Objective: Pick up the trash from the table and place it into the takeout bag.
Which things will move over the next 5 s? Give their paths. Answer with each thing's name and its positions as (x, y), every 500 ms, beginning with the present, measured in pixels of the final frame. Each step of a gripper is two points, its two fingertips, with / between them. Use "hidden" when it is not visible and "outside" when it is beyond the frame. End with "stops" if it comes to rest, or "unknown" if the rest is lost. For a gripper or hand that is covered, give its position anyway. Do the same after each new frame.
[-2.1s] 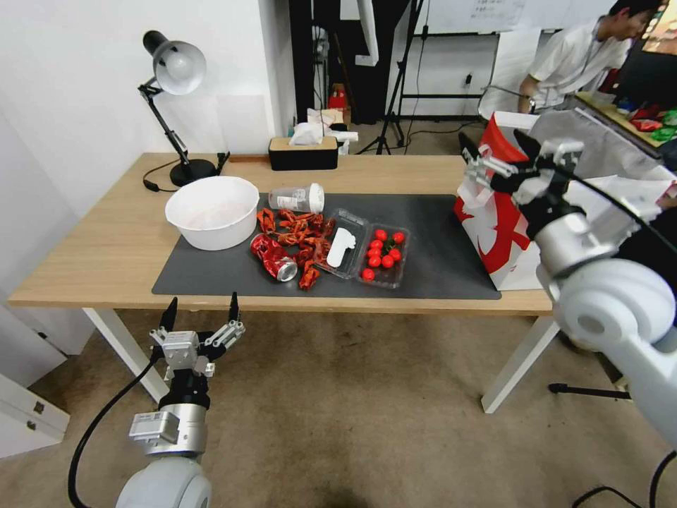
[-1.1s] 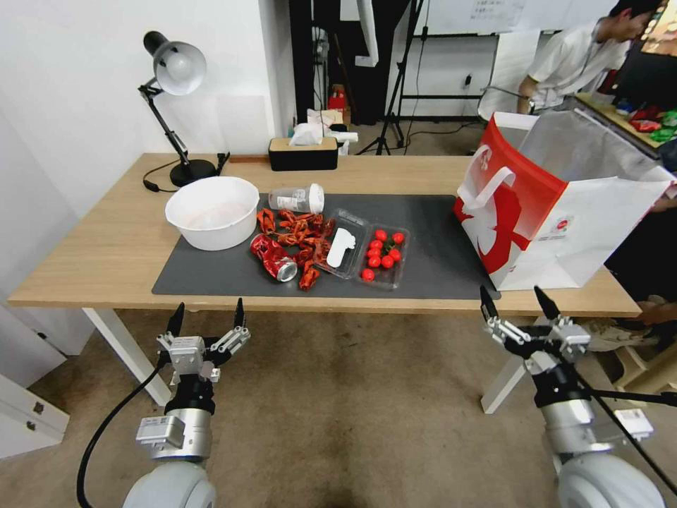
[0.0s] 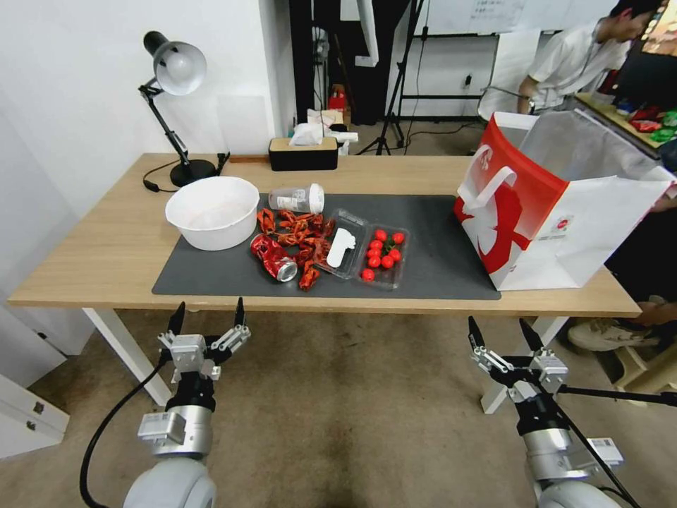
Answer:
crushed red soda can: (274, 257) (274, 257) (274, 257) (274, 257) (274, 257) (273, 256) (276, 246) (313, 179) (385, 111) (490, 87) (543, 108)
robot's left gripper: (185, 301)/(240, 297) (204, 273)/(250, 261) (220, 259)/(254, 238) (241, 263)/(272, 243) (250, 262)/(281, 244) (264, 261)/(278, 253) (270, 253)/(275, 250) (278, 204)/(283, 202) (360, 109)/(367, 108) (484, 79)/(494, 78) (537, 109)/(546, 111)
robot's right gripper: (523, 318)/(473, 316) (522, 316)/(473, 314) (502, 308)/(455, 309) (509, 303)/(461, 305) (509, 303)/(460, 305) (513, 304)/(464, 306) (513, 302)/(464, 304) (515, 302)/(464, 304) (514, 303)/(462, 303) (523, 306)/(470, 305) (537, 310)/(484, 308)

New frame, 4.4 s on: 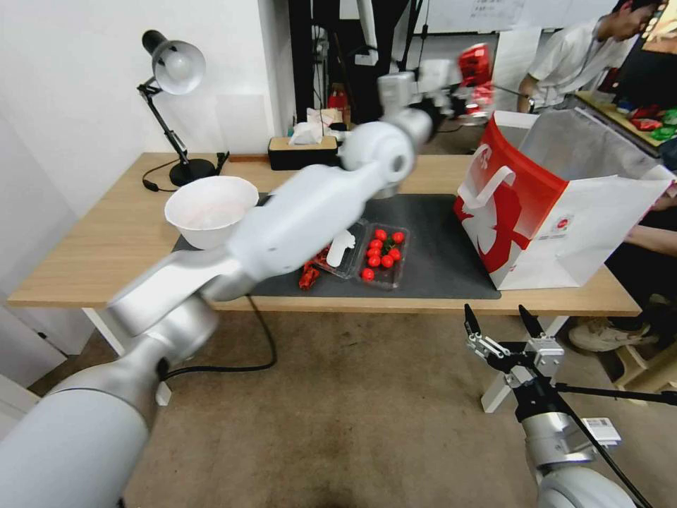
crushed red soda can: (476, 83) (544, 104) (541, 125) hidden hidden hidden hidden hidden hidden hidden hidden
robot's left gripper: (461, 82)/(470, 81) (535, 98)/(545, 99) (528, 114)/(552, 120) (473, 114)/(525, 127) (344, 166)/(388, 180) (272, 230)/(314, 244) (241, 256)/(285, 268) (211, 288)/(258, 294) (205, 303)/(253, 307) (204, 308)/(251, 311) (206, 279)/(253, 283)
robot's right gripper: (521, 305)/(468, 304) (535, 311)/(481, 308) (526, 311)/(474, 309) (522, 307)/(470, 306) (520, 305)/(468, 305) (495, 303)/(447, 311) (489, 303)/(442, 312) (487, 304)/(441, 313) (482, 304)/(436, 313) stops

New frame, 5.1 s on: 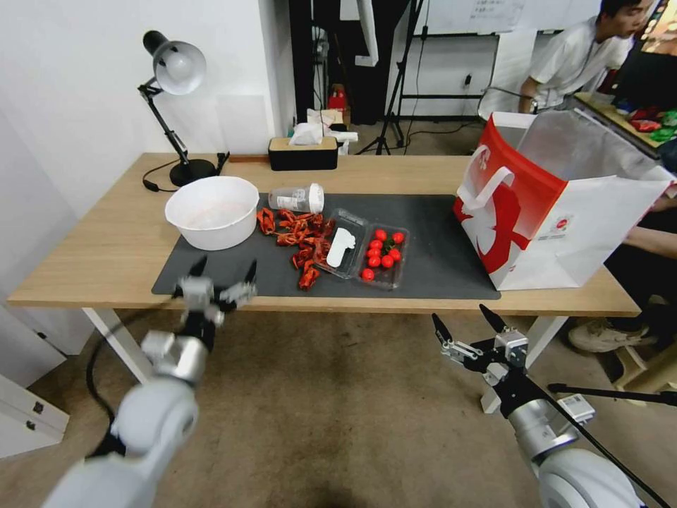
clear plastic cup with white lid: (296, 199) (296, 199) (296, 199) (296, 199) (296, 199) (296, 199) (296, 199) (296, 199) (296, 199) (299, 193) (326, 165)
robot's left gripper: (208, 255)/(255, 259) (222, 172)/(265, 180) (285, 146)/(314, 176) (307, 141)/(323, 177) (301, 145)/(314, 180) (295, 162)/(303, 197) (297, 171)/(302, 205) (293, 173)/(298, 207) (294, 176)/(299, 209) (298, 186)/(301, 205) (317, 162)/(318, 167)
robot's right gripper: (481, 305)/(435, 314) (484, 306)/(437, 314) (495, 307)/(447, 314) (503, 310)/(454, 316) (505, 305)/(455, 311) (508, 306)/(457, 313) (511, 307)/(460, 313) stops

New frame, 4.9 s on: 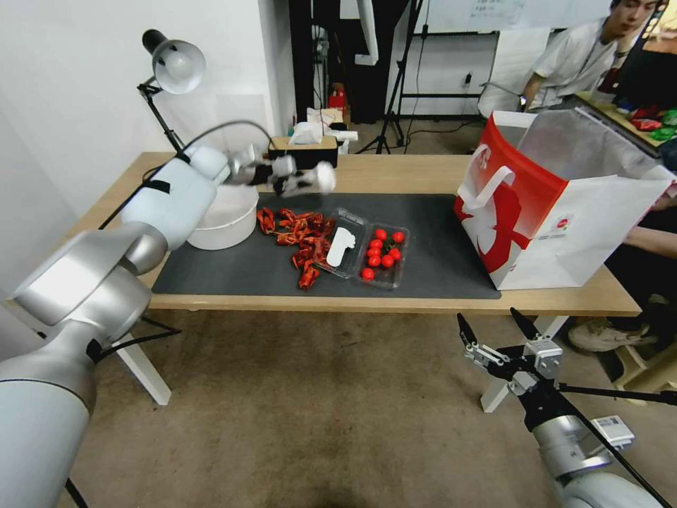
clear plastic cup with white lid: (308, 181) (398, 99) (506, 102) (593, 113) (593, 144) hidden hidden hidden hidden hidden hidden
robot's left gripper: (306, 179)/(308, 186) (411, 89)/(412, 90) (578, 64)/(580, 65) (589, 109)/(590, 109) (570, 113)/(594, 131) (523, 93)/(572, 123) (365, 134)/(406, 155) (246, 187)/(291, 206) (195, 278)/(243, 284) (186, 310)/(235, 310) (181, 310)/(230, 309)
robot's right gripper: (512, 308)/(461, 313) (513, 307)/(461, 313) (516, 312)/(463, 316) (519, 315)/(466, 318) (517, 314)/(464, 317) (518, 314)/(465, 318) (508, 311)/(456, 316) (493, 312)/(443, 318) (494, 306)/(443, 312) (491, 307)/(441, 311) (487, 306)/(438, 312)

